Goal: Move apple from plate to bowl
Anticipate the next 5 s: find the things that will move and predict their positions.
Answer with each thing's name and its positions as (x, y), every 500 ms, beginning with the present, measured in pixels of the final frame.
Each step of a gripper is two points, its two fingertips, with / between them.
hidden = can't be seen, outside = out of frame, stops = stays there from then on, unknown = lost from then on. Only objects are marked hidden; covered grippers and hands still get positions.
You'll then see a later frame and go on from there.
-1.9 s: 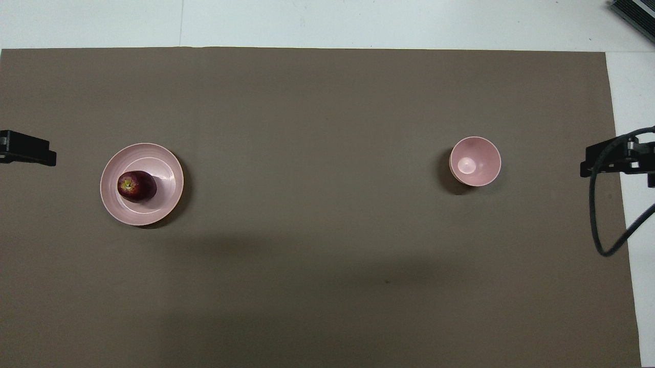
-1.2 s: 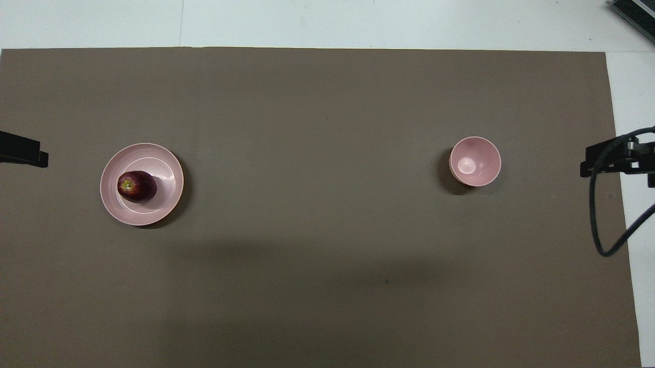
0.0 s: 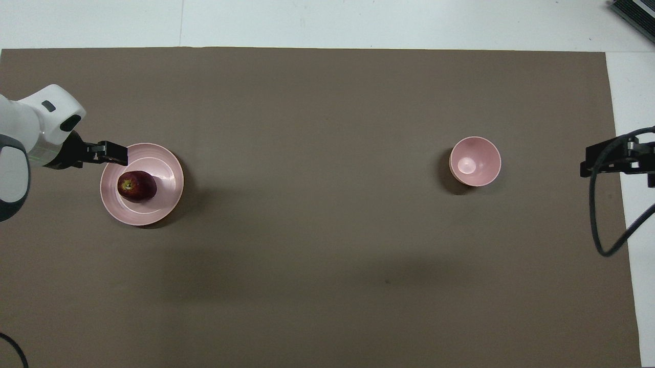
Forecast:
dark red apple: (136, 186) (136, 186) (136, 186) (137, 186) (152, 176) (181, 169) (235, 168) (284, 168) (329, 166) (368, 166) (393, 169)
robot's left gripper: (123, 159)/(81, 162) (143, 172)/(105, 174) (151, 179)/(115, 182) (149, 180)/(121, 182) (159, 166)/(134, 175) (187, 154)/(167, 173) (242, 150)/(228, 177) (286, 146)/(275, 181) (336, 142)/(328, 183) (376, 141)/(372, 185) (392, 141)/(389, 187)
robot's right gripper: (652, 181)/(588, 170) (652, 181)/(588, 170) (652, 181)/(588, 170) (652, 181)/(588, 170) (652, 181)/(588, 170) (652, 181)/(588, 170) (654, 182)/(593, 170) (600, 165)/(554, 148) (514, 152)/(478, 141) (463, 155)/(440, 147) (431, 155)/(417, 156)

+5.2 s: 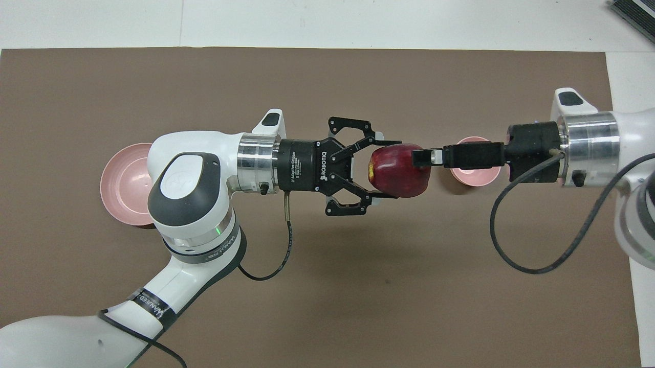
dark red apple: (399, 171) (407, 174) (410, 176) (410, 175) (424, 163) (442, 148) (462, 161) (493, 176) (489, 170) (478, 165) (475, 164)
robot's left gripper: (401, 145)/(398, 191) (410, 149)/(406, 195) (411, 149)/(408, 195) (411, 148)/(407, 196) (402, 134)/(400, 194) (373, 121)/(370, 176) (322, 125)/(306, 168) (273, 128)/(243, 158) (227, 126)/(186, 141) (169, 126)/(122, 137) (161, 143)/(109, 153)
robot's right gripper: (423, 158)/(413, 157) (414, 168)/(410, 165) (414, 181)/(410, 179) (413, 181)/(410, 179) (421, 173)/(418, 169) (447, 157)/(436, 148) (476, 167)/(453, 158) (512, 181)/(478, 177) (516, 170)/(480, 170) (504, 168)/(468, 167) (503, 170)/(468, 169)

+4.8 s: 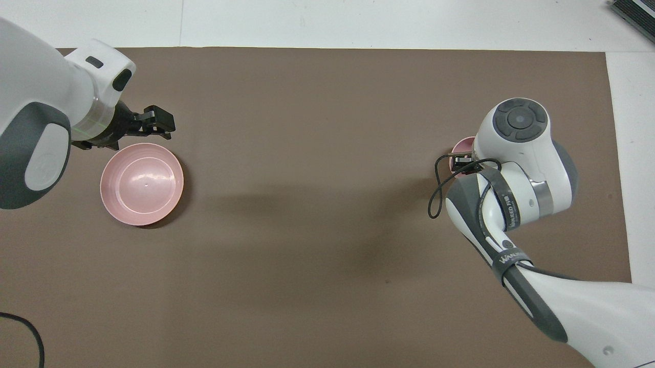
robot's left gripper: (166, 133)/(118, 144) (160, 160)/(105, 171) (129, 162)/(74, 175) (73, 160)/(16, 169) (59, 172)/outside (66, 175)/(7, 184) (65, 181)/(5, 190) (57, 181)/outside (50, 181)/outside stops
robot's right gripper: (502, 170)/(467, 169) (501, 171)/(467, 170) (500, 170)/(466, 169) (503, 167)/(463, 167) (510, 159)/(468, 157) (531, 142)/(486, 132) (594, 145)/(539, 129) (610, 158)/(553, 140) (636, 172)/(574, 152) (624, 185)/(560, 170) (623, 191)/(559, 176)

